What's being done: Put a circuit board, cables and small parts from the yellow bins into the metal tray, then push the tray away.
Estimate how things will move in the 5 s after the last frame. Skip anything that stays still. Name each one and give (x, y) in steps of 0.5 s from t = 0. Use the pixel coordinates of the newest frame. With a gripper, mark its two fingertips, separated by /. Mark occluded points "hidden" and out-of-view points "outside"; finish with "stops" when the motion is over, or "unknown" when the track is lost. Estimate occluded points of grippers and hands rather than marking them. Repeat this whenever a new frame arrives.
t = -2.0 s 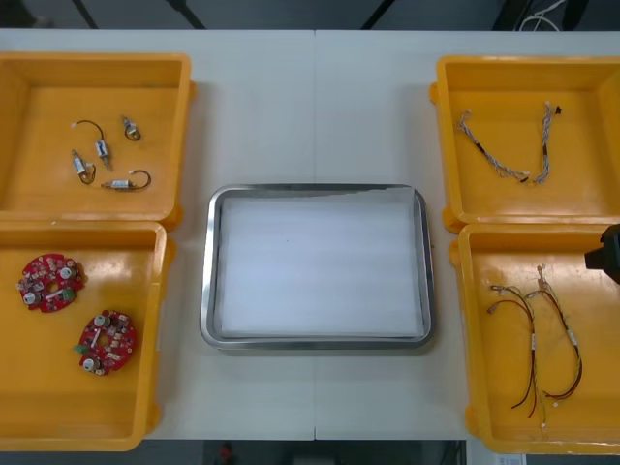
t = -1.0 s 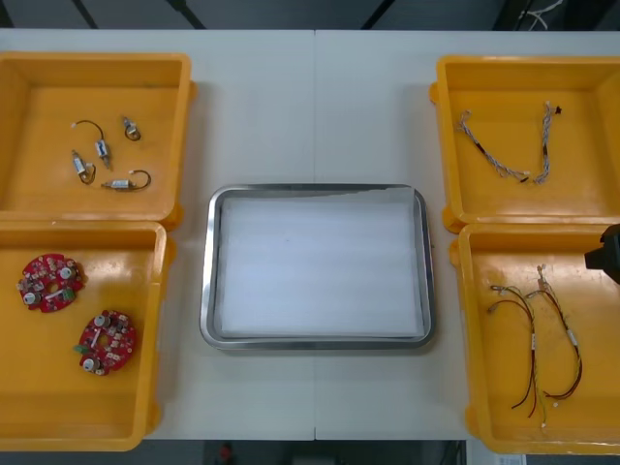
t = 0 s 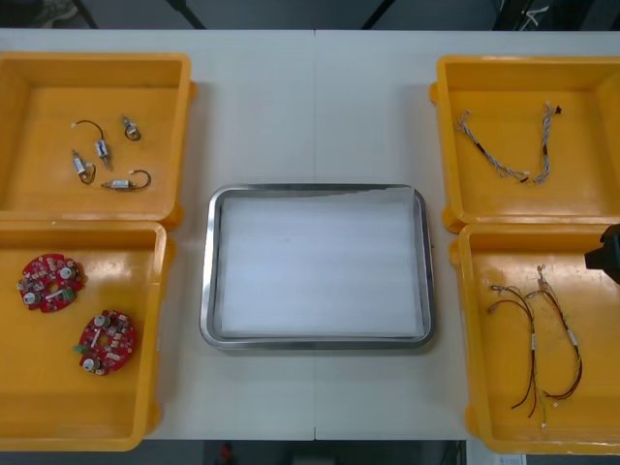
left gripper: outside outside outside outside outside outside outside (20, 286)/(48, 288) (22, 294)/(52, 296) (26, 300)/(55, 302) (33, 300)/(50, 302)
right gripper: (585, 261)/(610, 262) (585, 261)/(610, 262) (585, 261)/(610, 262) (587, 259)/(612, 260) (593, 274)/(616, 275) (594, 305)/(615, 305) (581, 321)/(606, 320) (569, 335)/(597, 334) (558, 346)/(587, 344) (561, 350)/(579, 347) (571, 344)/(579, 342)

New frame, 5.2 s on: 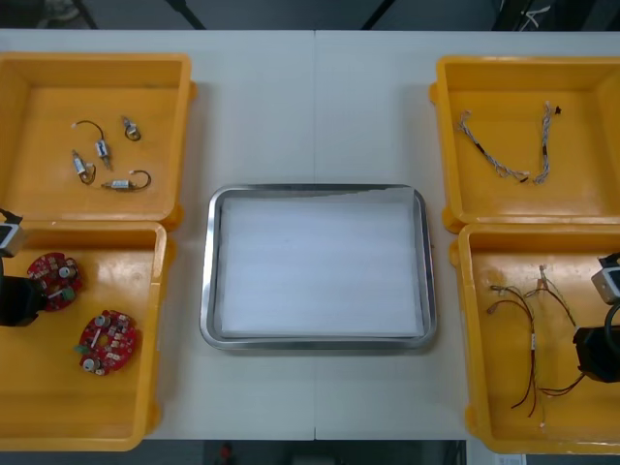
red round circuit board: (52, 281) (39, 284) (28, 265) (102, 237) (185, 241) (241, 263) (268, 283) stops
red, black and yellow cable: (567, 332) (608, 319) (616, 254) (615, 240) (604, 249) (591, 258) (589, 260) (587, 261) (584, 263) (549, 268) (490, 273)
left gripper: (38, 299)/(46, 301) (23, 301)/(33, 303) (6, 281)/(15, 283) (80, 251)/(91, 254) (166, 252)/(178, 256) (225, 273)/(236, 277) (251, 290)/(263, 295) (241, 285)/(260, 293) (231, 279)/(258, 291) (171, 232)/(200, 242) (102, 193)/(130, 201)
right gripper: (574, 341)/(581, 339) outside outside outside outside (612, 254)/(617, 250) (610, 256)/(615, 251) (608, 258)/(613, 253) (605, 260)/(610, 255) (567, 263)/(571, 257) (501, 259)/(505, 252)

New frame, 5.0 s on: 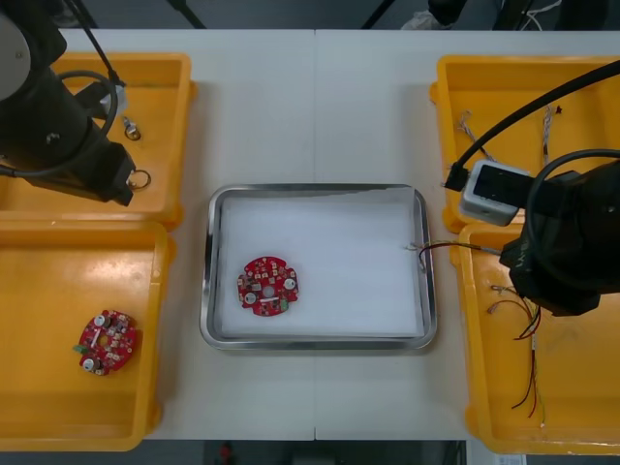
red, black and yellow cable: (490, 273) (412, 265) (366, 273) (359, 284) stops
small silver cylinder with wire: hidden (82, 168) (82, 168) (82, 168) (82, 168) (79, 163) (75, 159) (78, 152) (115, 163) (170, 195) (200, 211)
left gripper: (102, 193)/(130, 201) (83, 153)/(113, 158) (69, 144)/(99, 147) (64, 149)/(91, 148) (71, 161)/(94, 159) (70, 158)/(89, 158) (70, 156)/(84, 157) (76, 150)/(87, 152) (113, 160)/(125, 163) (167, 191)/(180, 193) (196, 207)/(208, 210)
right gripper: (501, 259)/(505, 252) (419, 252)/(421, 245) (369, 262)/(371, 256) (361, 277)/(363, 266) (359, 285)/(362, 263) (390, 242)/(400, 221) (421, 199)/(438, 179) (481, 163)/(507, 150) (569, 145)/(593, 144) (599, 141)/(614, 140) (581, 135)/(602, 135)

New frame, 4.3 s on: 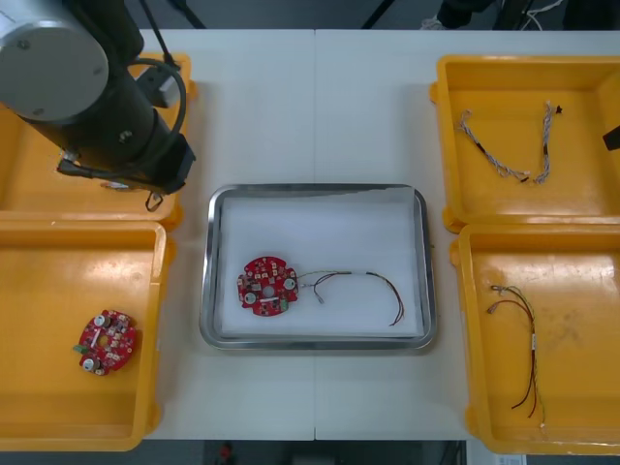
small silver cylinder with wire: (158, 189) (188, 205) (219, 221) (249, 237) stops
grey twisted cable: (546, 142) (546, 142) (546, 142) (546, 142) (546, 142) (546, 142) (547, 139) (557, 121) (568, 104) (501, 126) (434, 149)
left gripper: (156, 184)/(169, 187) (185, 201)/(197, 203) (213, 217)/(225, 219) (242, 233)/(254, 235) (223, 226)/(250, 231) (170, 188)/(200, 194) (112, 157)/(144, 163) (90, 146)/(123, 150) (68, 136)/(102, 138) (75, 140)/(106, 142) (82, 145)/(109, 146)
right gripper: (605, 143)/(618, 142) (588, 137)/(607, 137) (571, 131)/(595, 132) (553, 125)/(583, 127) (530, 151)/(557, 154) (528, 158)/(550, 162) (541, 154)/(549, 156) (557, 131)/(565, 133) (573, 108)/(580, 109) (511, 129)/(517, 128) (449, 150)/(454, 146)

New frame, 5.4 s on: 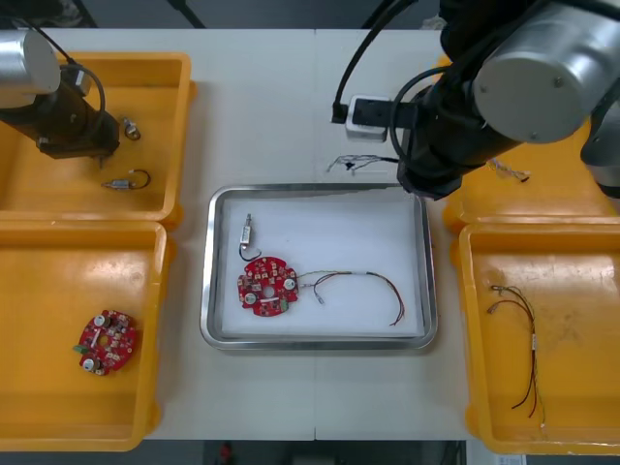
grey twisted cable: (381, 167) (349, 207) (341, 225) stops
small silver cylinder with wire: (100, 145) (101, 148) (100, 128) (113, 129) (141, 145) (188, 186) (238, 217) (265, 229) (272, 228) (276, 229) (279, 231)
left gripper: (87, 148)/(112, 149) (98, 152)/(108, 153) (96, 131)/(108, 134) (109, 132)/(121, 135) (137, 145)/(149, 148) (185, 186)/(197, 189) (234, 217)/(246, 220) (261, 231)/(272, 232) (267, 231)/(279, 232) (246, 214)/(266, 217) (225, 198)/(254, 201)
right gripper: (400, 168)/(403, 161) (360, 210)/(361, 203) (353, 227)/(354, 221) (359, 233)/(361, 213) (384, 195)/(393, 172) (437, 131)/(453, 113) (483, 142)/(505, 128) (549, 188)/(575, 182) (611, 240)/(618, 240) (612, 256)/(618, 256) (613, 272)/(618, 272)

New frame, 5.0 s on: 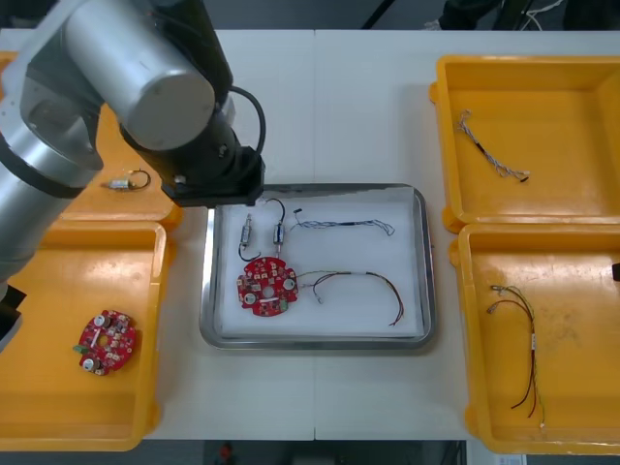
red round circuit board: (267, 286) (267, 286) (267, 286) (267, 286) (267, 286) (267, 286) (267, 286) (267, 286) (265, 274) (260, 255) (257, 239)
red, black and yellow cable: (357, 286) (357, 286) (357, 286) (357, 286) (357, 286) (357, 286) (357, 286) (357, 286) (354, 271) (348, 247) (343, 228)
small silver cylinder with wire: (247, 237) (247, 237) (247, 237) (247, 237) (247, 237) (247, 237) (247, 237) (247, 237) (243, 227) (237, 211) (232, 198)
grey twisted cable: (343, 224) (343, 224) (343, 224) (343, 224) (343, 224) (343, 224) (343, 224) (343, 224) (337, 211) (328, 190) (321, 173)
small silver cylinder with wire: (279, 231) (279, 231) (279, 231) (279, 231) (279, 231) (279, 231) (279, 231) (279, 231) (274, 220) (267, 201) (261, 187)
metal tray with white liner: (318, 266) (318, 266) (318, 266) (318, 266) (318, 266) (318, 266) (318, 266) (318, 266) (314, 253) (309, 232) (304, 214)
left gripper: (225, 198)/(254, 201) (141, 191)/(170, 196) (57, 185)/(87, 191) (7, 181)/(37, 188) outside outside outside outside outside outside outside
right gripper: (613, 272)/(618, 272) (546, 278)/(556, 270) (478, 284)/(493, 268) (419, 299)/(434, 279) (372, 328)/(381, 308) (325, 357)/(327, 336) (305, 366)/(305, 345) (302, 360)/(302, 342) (299, 345)/(299, 327) (294, 323)/(294, 306) (291, 305)/(291, 289)

